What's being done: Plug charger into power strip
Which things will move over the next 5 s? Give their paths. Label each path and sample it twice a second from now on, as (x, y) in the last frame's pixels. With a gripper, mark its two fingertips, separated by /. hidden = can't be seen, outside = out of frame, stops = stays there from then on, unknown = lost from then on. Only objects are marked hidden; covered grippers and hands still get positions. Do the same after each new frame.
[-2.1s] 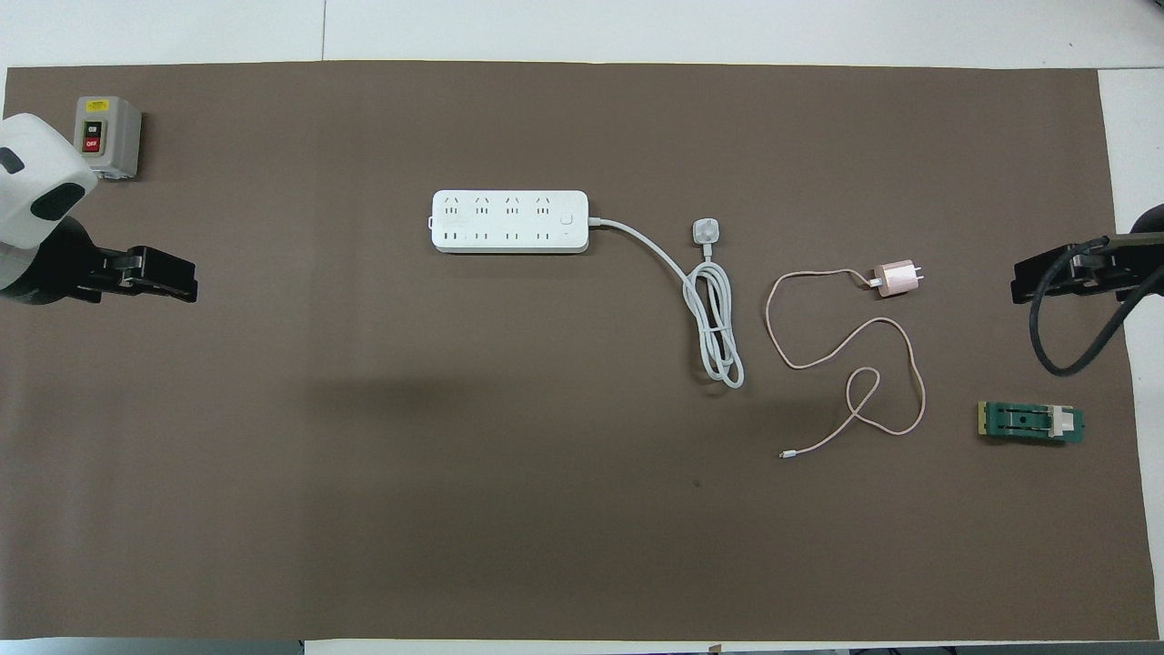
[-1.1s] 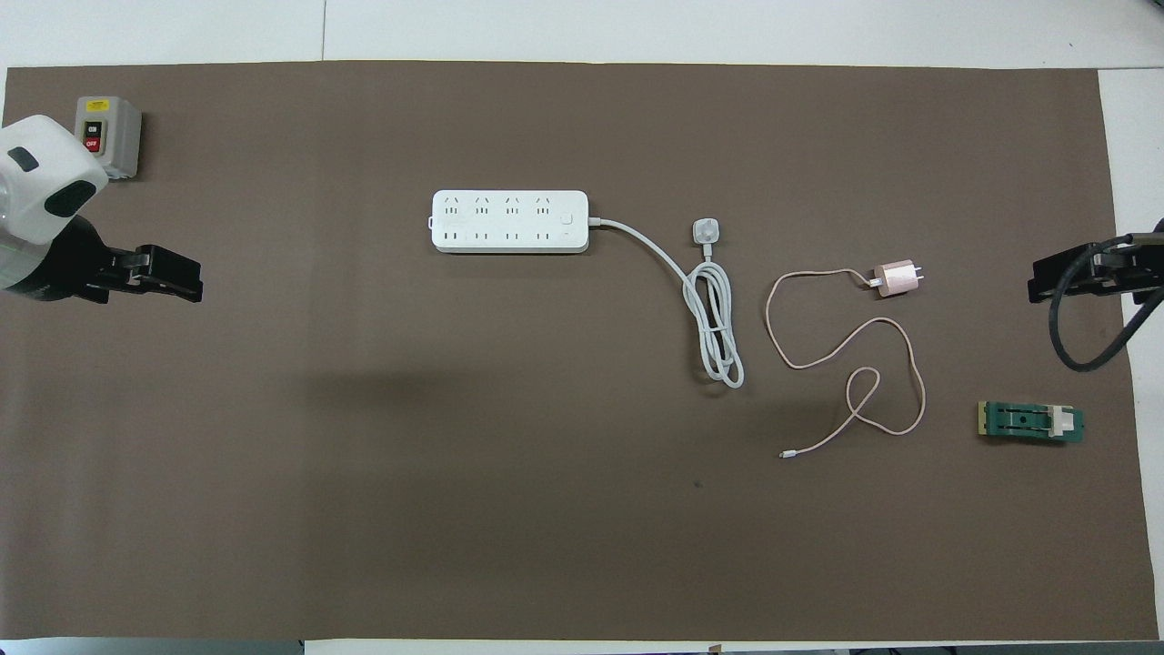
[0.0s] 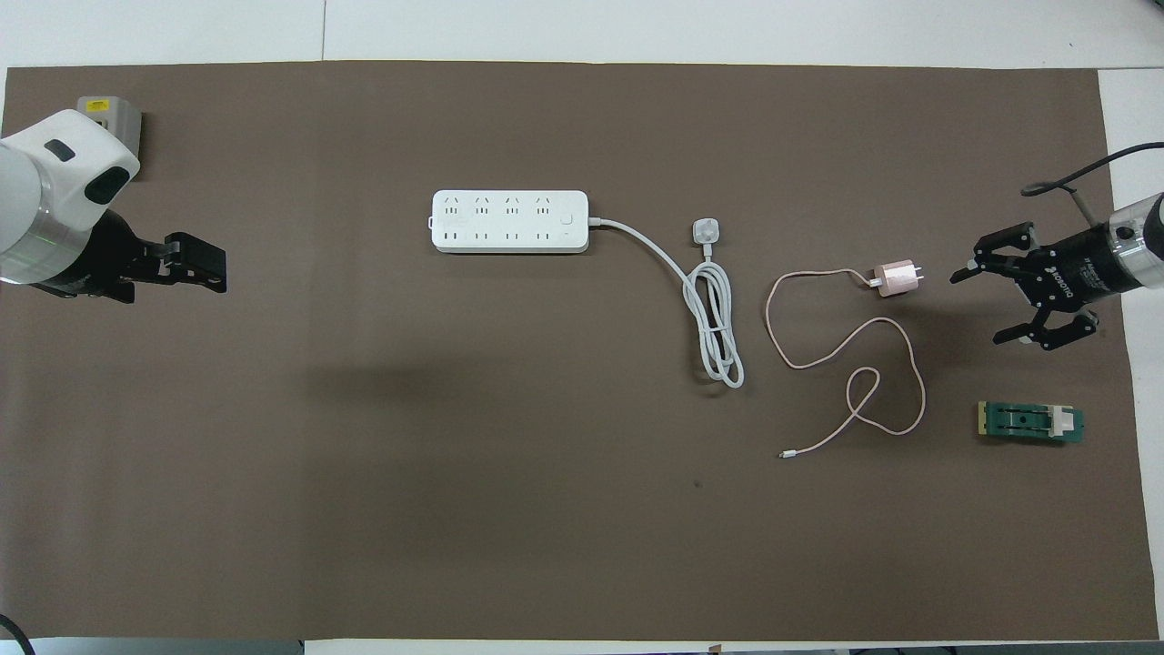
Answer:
pink charger with cable: (895, 278) (895, 278) (895, 278) (895, 278) (895, 278) (890, 274) (824, 248) (700, 227) (578, 247) (494, 272) (472, 276)
robot's left gripper: (217, 282)/(131, 293) (199, 262)/(109, 266) (233, 281)/(149, 271) (303, 269)/(244, 279) (364, 232)/(345, 260) (389, 217)/(396, 255) (408, 272)/(427, 308) (440, 302)/(456, 325) (439, 284)/(455, 303) (455, 268)/(471, 286) (457, 265)/(471, 284)
robot's right gripper: (992, 333)/(952, 278) (944, 320)/(919, 260) (921, 311)/(901, 251) (909, 303)/(891, 244) (896, 294)/(885, 263) (891, 290)/(880, 259) (828, 262)/(818, 227) (694, 245)/(686, 208) (577, 269)/(570, 230) (496, 296)/(493, 256) (480, 297)/(478, 257)

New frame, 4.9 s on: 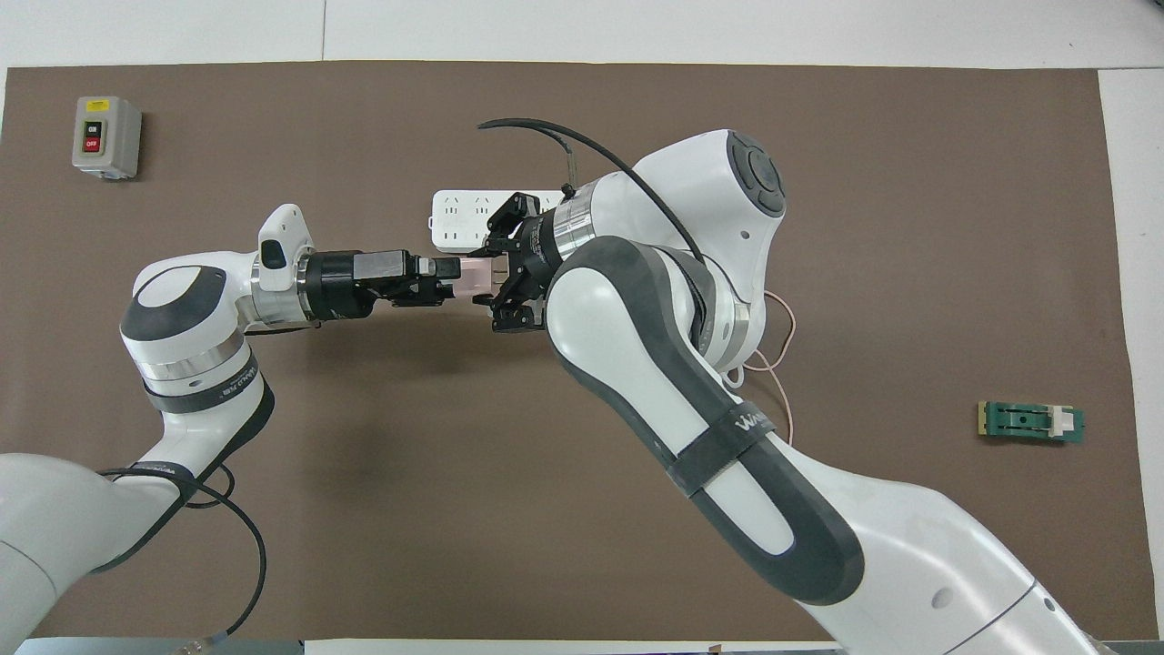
pink charger with cable: (473, 277) (469, 273) (469, 273) (471, 273) (453, 278) (405, 282) (319, 250) (250, 269) (156, 283) (32, 293) hidden
robot's left gripper: (457, 265)/(471, 284) (457, 266)/(472, 284) (462, 267)/(475, 284) (473, 270)/(478, 277) (468, 285)/(472, 291) (394, 263)/(392, 273) (329, 245)/(318, 258) (246, 271)/(226, 281) (179, 279)/(155, 285) (63, 285)/(36, 290) outside
robot's right gripper: (478, 299)/(476, 259) (474, 295)/(473, 255) (475, 295)/(474, 255) (478, 295)/(476, 256) (486, 306)/(485, 232) (535, 268)/(538, 192) (717, 209)/(724, 131) (866, 246)/(840, 168) (959, 264)/(893, 212) (1073, 256)/(981, 244) (1152, 289)/(1045, 292)

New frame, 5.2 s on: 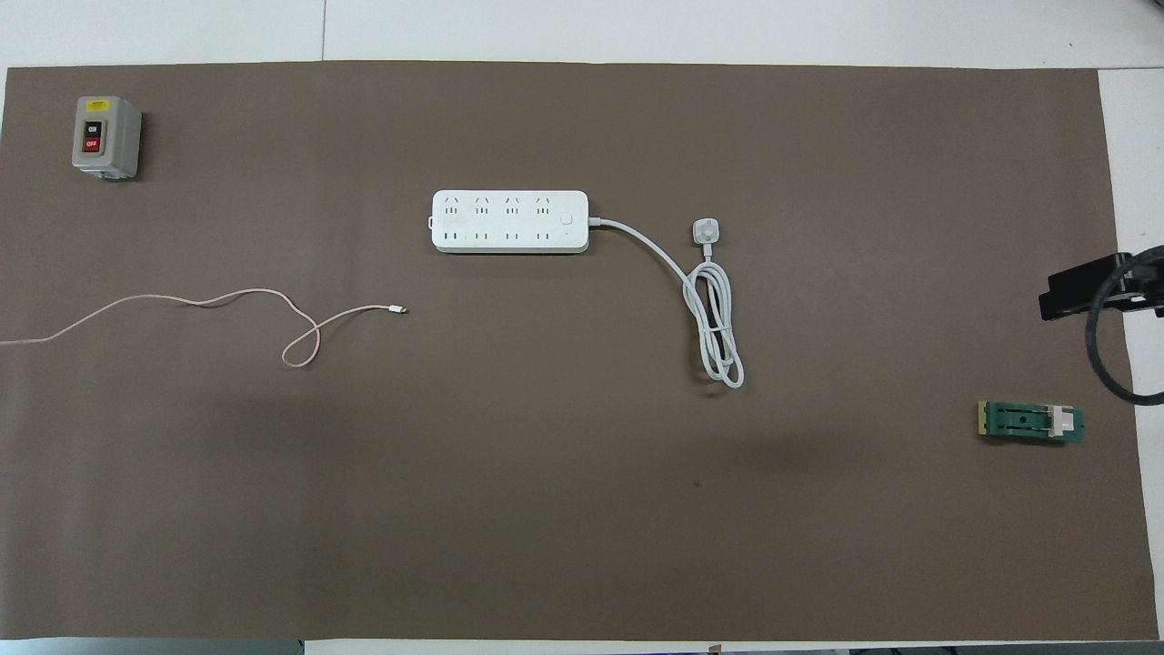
pink charger with cable: hidden (163, 233) (334, 204) (431, 212) (438, 219) (445, 225) stops
robot's left gripper: outside (228, 196)/(206, 217) (388, 199)/(380, 223) (430, 206)/(428, 228) (438, 214)/(437, 236) (443, 215)/(441, 237) stops

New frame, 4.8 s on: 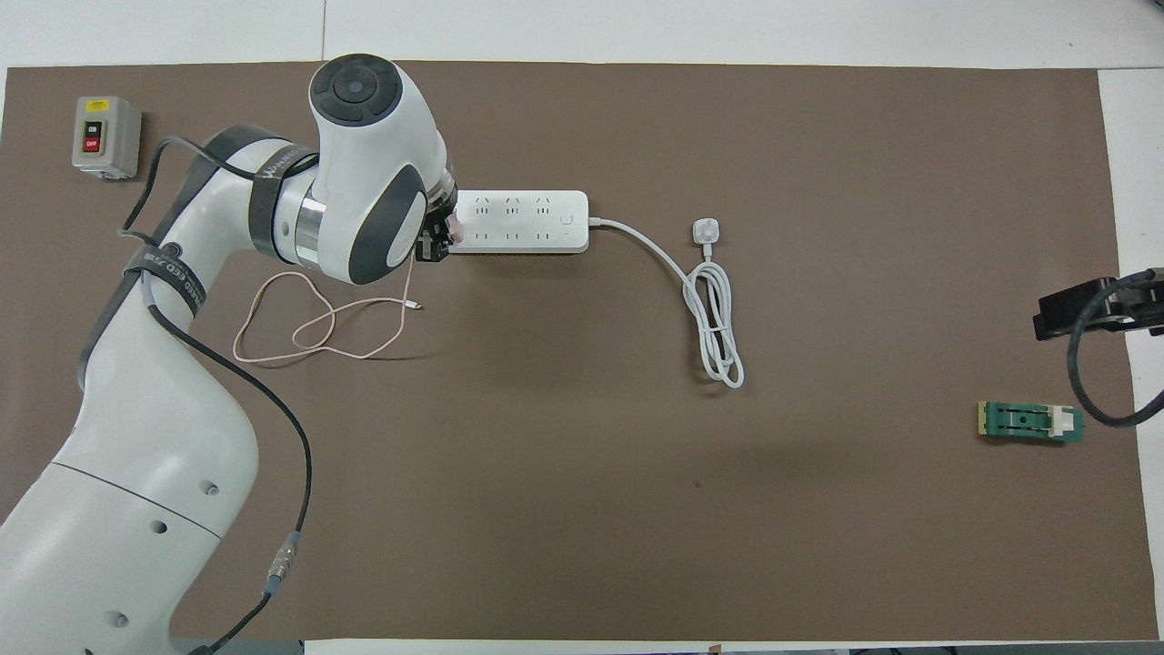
robot's left gripper: (446, 218)/(445, 239) (448, 221)/(447, 241) (448, 217)/(447, 241) (407, 157)/(406, 226) (334, 148)/(310, 219) (205, 167)/(145, 225) (99, 260)/(6, 291) (129, 304)/(32, 325) (161, 309)/(65, 313) (188, 301)/(99, 306) (198, 308)/(109, 317)

